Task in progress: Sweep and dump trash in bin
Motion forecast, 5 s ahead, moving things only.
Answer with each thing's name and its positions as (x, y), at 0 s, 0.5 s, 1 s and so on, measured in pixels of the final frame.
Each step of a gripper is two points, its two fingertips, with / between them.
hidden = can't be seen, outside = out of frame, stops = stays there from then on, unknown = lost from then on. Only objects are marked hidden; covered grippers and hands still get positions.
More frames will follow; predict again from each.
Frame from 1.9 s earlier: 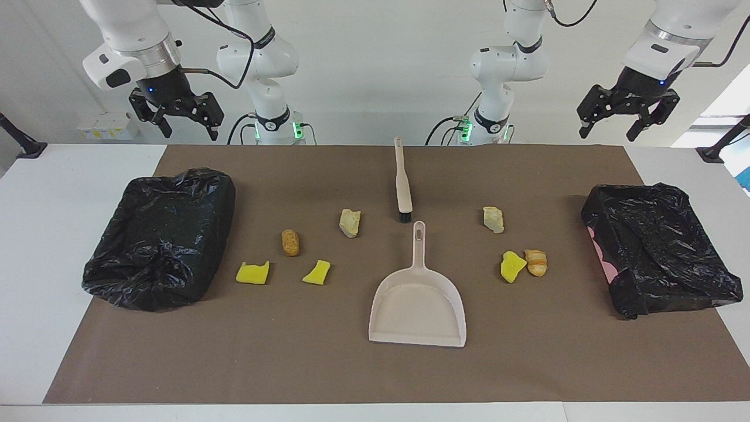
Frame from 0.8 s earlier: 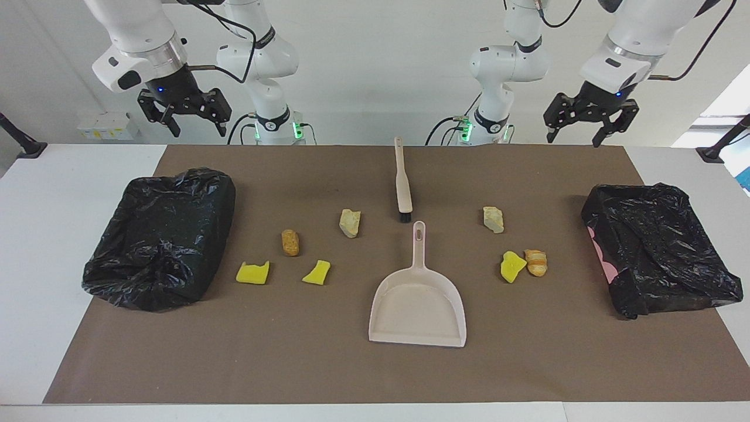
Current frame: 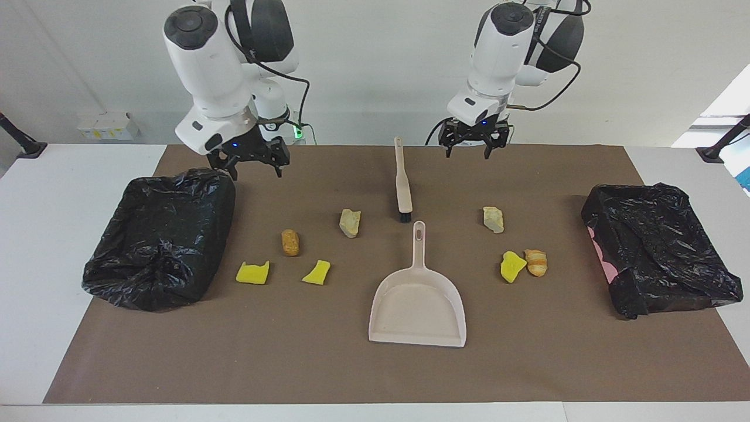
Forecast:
beige dustpan: (417, 300) (417, 300) (417, 300) (417, 300) (417, 300) (417, 300) (413, 301) (409, 301) (408, 287) (398, 261) (392, 248)
beige hand brush with black bristles: (402, 182) (402, 182) (402, 182) hidden hidden hidden hidden (497, 193) (503, 185) (488, 196) (493, 209)
pale beige food chunk: (493, 219) (493, 219) (493, 219) (493, 219) (493, 219) (493, 219) (493, 219) (493, 219) (493, 219) (491, 224) (489, 236)
robot's left gripper: (449, 155)/(484, 156) (410, 154)/(442, 153) (396, 159)/(421, 158) (393, 160)/(413, 159) (393, 157)/(404, 157) (400, 159)/(407, 158) (433, 168)/(441, 166) (473, 166)/(480, 162) (477, 163)/(482, 159) (460, 180)/(465, 175) (465, 197)/(469, 191)
robot's right gripper: (238, 178)/(279, 175) (305, 206)/(343, 206) (355, 220)/(390, 224) (381, 236)/(416, 241) (394, 250)/(427, 253) (404, 248)/(430, 251) (411, 250)/(423, 252) (407, 249)/(419, 250) (392, 233)/(405, 232) (359, 213)/(369, 208) (342, 221)/(349, 212)

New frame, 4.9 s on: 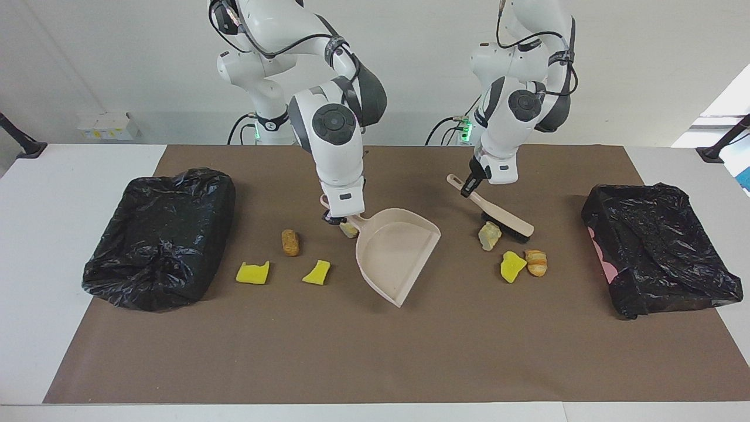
beige dustpan: (393, 250) (392, 239) (393, 237) (394, 234) (395, 231) (396, 231) (395, 232) (393, 233) (381, 230) (337, 226) (273, 223)
beige hand brush with black bristles: (492, 210) (499, 203) (538, 210) (534, 220) (515, 229) (466, 228) (434, 217) (434, 209) (439, 203) (431, 189) (425, 171)
pale beige food chunk: (489, 236) (488, 236) (487, 236) (487, 236) (481, 236) (448, 234) (416, 226) (409, 224) (393, 219) (349, 214) (286, 211)
yellow and green sponge piece: (512, 266) (512, 266) (512, 266) (510, 267) (493, 267) (434, 261) (393, 244) (383, 231) (365, 222) (320, 220) (255, 217)
golden striped bread piece: (536, 263) (536, 263) (536, 263) (532, 265) (514, 268) (452, 264) (405, 250) (392, 246) (374, 241) (331, 241) (266, 240)
robot's left gripper: (464, 195)/(468, 190) (468, 187)/(473, 181) (515, 189)/(521, 184) (531, 196)/(538, 193) (497, 204)/(505, 202) (453, 200)/(461, 200) (420, 186)/(428, 187) (416, 178)/(424, 179) (434, 173)/(442, 173) (419, 161)/(427, 161) (414, 144)/(421, 144)
robot's right gripper: (343, 220)/(350, 212) (342, 217)/(347, 208) (348, 221)/(352, 212) (347, 223)/(350, 214) (352, 220)/(354, 211) (353, 221)/(355, 212) (352, 222)/(355, 213) (351, 221)/(354, 212) (335, 217)/(339, 207) (287, 216)/(291, 206) (218, 220)/(222, 209)

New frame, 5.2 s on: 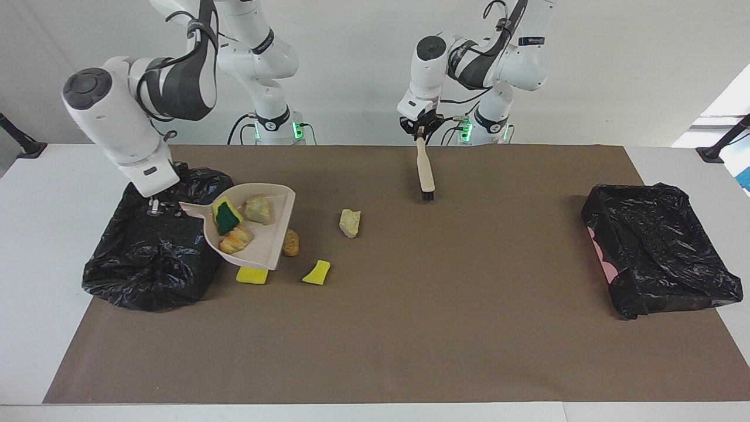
beige dustpan: (244, 222) (184, 210) (126, 200) (111, 198) (96, 193) (81, 182) (131, 194) (201, 213) (279, 241) (328, 255) (369, 272)
pale beige food chunk: (258, 210) (201, 197) (155, 189) (161, 199) (169, 209) (186, 215) (189, 216) hidden (189, 216) stops
yellow and green sponge piece: (225, 215) (167, 203) (123, 189) (125, 193) (131, 199) (151, 211) hidden (154, 212) stops
golden striped bread piece: (236, 239) (175, 227) (121, 216) (140, 230) (154, 241) stops
robot's left gripper: (414, 139)/(422, 139) (406, 140)/(413, 140) (404, 140)/(411, 140) (398, 145)/(416, 144) (402, 178)/(431, 177) (448, 204)/(482, 206) (514, 177)/(556, 180) (565, 151)/(610, 154) (566, 149)/(612, 153) (578, 150)/(623, 153) (586, 149)/(631, 153)
robot's right gripper: (185, 216)/(190, 206) (120, 203)/(125, 193) (56, 186)/(62, 175) (30, 180)/(35, 169) (27, 167)/(35, 155) (4, 142)/(13, 131) (64, 167)/(71, 156) (141, 190)/(148, 180) (225, 209)/(233, 201) (299, 210)/(309, 204) (354, 218)/(365, 217)

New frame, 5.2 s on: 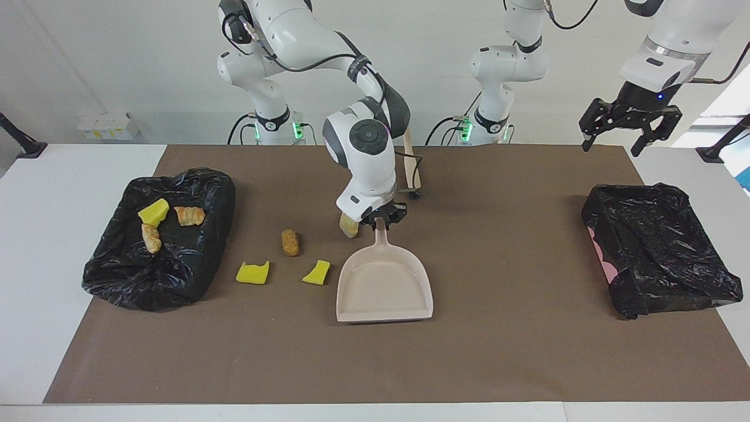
beige dustpan: (384, 279) (406, 290) (409, 291) (409, 291) (409, 291) (409, 291) (409, 291) (409, 291) (410, 292) (414, 293) (415, 281)
beige hand brush with black bristles: (411, 161) (411, 161) (411, 161) hidden (411, 161) (411, 161) (411, 161) (411, 161) hidden (386, 167) (332, 189)
robot's left gripper: (589, 148)/(634, 152) (588, 147)/(634, 151) (588, 146)/(633, 151) (588, 151)/(635, 155) (538, 186)/(584, 194) (453, 228)/(493, 236) (406, 241)/(440, 245) (393, 244)/(425, 247) (399, 250)/(416, 251) (411, 254)/(422, 255) (441, 238)/(451, 244)
robot's right gripper: (374, 228)/(386, 228) (397, 243)/(412, 242) (381, 225)/(415, 223) (390, 189)/(421, 186) (392, 162)/(422, 160) (394, 150)/(418, 147) (398, 147)/(417, 145) (401, 142)/(418, 140) (404, 140)/(411, 140) (391, 145)/(399, 145) (337, 154)/(345, 155)

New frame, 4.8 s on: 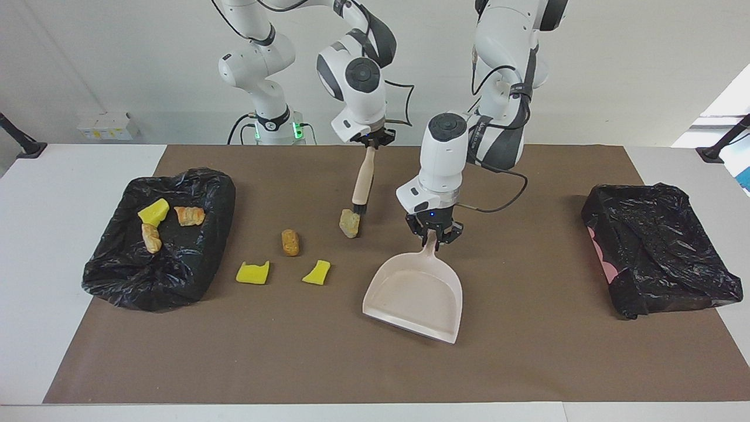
beige dustpan: (416, 291) (415, 271) (413, 255) (412, 229) (401, 218) (398, 216) (397, 217) (402, 220) (407, 225) stops
beige hand brush with black bristles: (364, 175) (297, 203) (243, 227) (226, 248) (258, 252) (310, 241) (362, 219) (377, 211) (348, 229) (349, 241) (373, 229)
pale beige food chunk: (349, 223) (349, 223) (349, 223) (349, 223) (349, 223) (355, 221) (382, 200) (402, 199) (410, 204) stops
brown oval nugget: (289, 241) (289, 241) (289, 241) (289, 241) (289, 241) (326, 232) (371, 210) (390, 207) (395, 210) stops
notched yellow sponge piece: (252, 273) (252, 273) (252, 273) (252, 273) (277, 268) (332, 251) (385, 230) (404, 226) (412, 230) stops
small yellow sponge piece: (316, 273) (316, 273) (316, 273) (316, 273) (316, 273) (344, 270) (370, 259) (378, 253) (380, 255) (382, 254) (388, 251)
robot's left gripper: (426, 245)/(437, 249) (449, 236)/(456, 244) (450, 231)/(455, 240) (449, 211)/(452, 220) (436, 198)/(440, 206) (432, 194)/(436, 202) (433, 196)/(437, 204) (436, 198)/(440, 206) (441, 201)/(447, 209) stops
robot's right gripper: (368, 146)/(376, 147) (304, 169)/(313, 170) (242, 194)/(251, 195) (227, 218)/(236, 219) (248, 222)/(257, 222) (292, 216)/(300, 214) (344, 197)/(351, 194) (365, 185)/(373, 181) (326, 201)/(334, 198) (331, 223)/(338, 220) (361, 202)/(369, 198)

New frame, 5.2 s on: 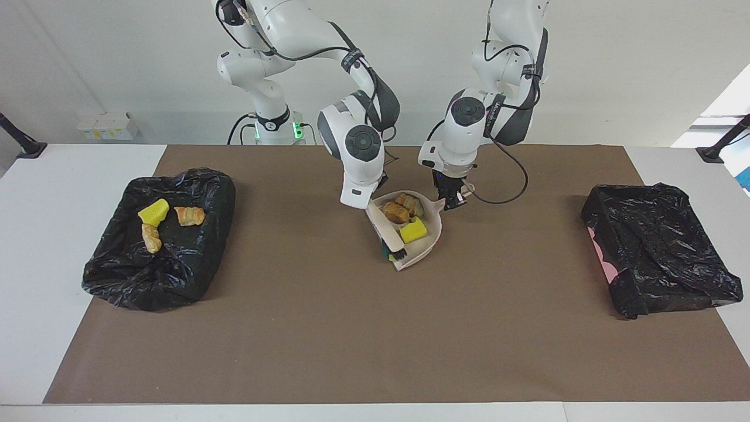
beige dustpan: (408, 226) (408, 227) (410, 229) (423, 233) (456, 233) (520, 221) (591, 203) (651, 199) (700, 207) (718, 217) (724, 219)
beige hand brush with black bristles: (383, 224) (387, 196) (363, 199) (351, 204) (362, 199) (396, 186) (411, 184) stops
pale beige food chunk: (410, 205) (411, 206) (412, 207) (426, 211) (459, 211) (522, 199) (587, 182) (643, 176) (693, 184) (711, 198) (715, 205)
brown oval nugget: (396, 212) (398, 212) (398, 214) (411, 218) (443, 217) (505, 205) (571, 187) (626, 182) (671, 191) (684, 203) (687, 209)
notched yellow sponge piece: (412, 231) (415, 231) (416, 232) (429, 237) (462, 238) (526, 228) (598, 210) (662, 204) (712, 212) (706, 229) (675, 243)
small yellow sponge piece: (390, 250) (379, 227) (380, 226) (392, 229) (423, 227) (485, 211) (556, 193) (618, 190) (661, 202) (669, 222) (666, 238)
robot's left gripper: (442, 202)/(447, 209) (442, 202)/(448, 210) (443, 203)/(449, 211) (453, 208)/(458, 215) (489, 216)/(495, 224) (566, 205)/(571, 214) (637, 185)/(646, 194) (685, 172)/(696, 179) outside outside outside
robot's right gripper: (361, 197)/(369, 193) (365, 170)/(373, 165) (341, 169)/(349, 166) (335, 179)/(343, 177) (354, 171)/(362, 171) (395, 160)/(403, 160) (404, 160)/(412, 160) (394, 163)/(422, 163) (355, 178)/(387, 180) (289, 204)/(325, 202) (208, 206)/(249, 203)

